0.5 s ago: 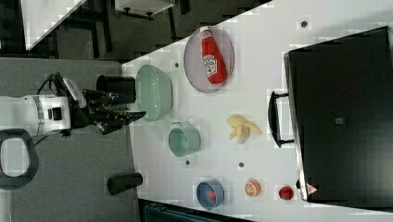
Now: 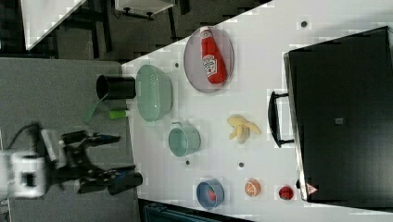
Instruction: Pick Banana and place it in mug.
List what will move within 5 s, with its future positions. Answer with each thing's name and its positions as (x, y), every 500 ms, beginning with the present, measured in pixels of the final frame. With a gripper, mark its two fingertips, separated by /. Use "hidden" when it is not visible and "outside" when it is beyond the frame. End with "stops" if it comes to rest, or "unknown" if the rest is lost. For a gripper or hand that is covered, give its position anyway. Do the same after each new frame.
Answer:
yellow peeled plush banana: (243, 128) (243, 128) (243, 128) (242, 126) (242, 125) (242, 123) (229, 127) (212, 132) (184, 140) (155, 149) (136, 155)
robot gripper: (120, 139)/(136, 167) (160, 135)/(175, 159) (200, 131)/(215, 152) (217, 127)/(230, 144) (227, 123)/(238, 137) (236, 119)/(245, 129) (224, 123)/(232, 132) (207, 127)/(215, 137) (179, 136)/(186, 146) (151, 144)/(157, 155) (132, 150)/(137, 161)

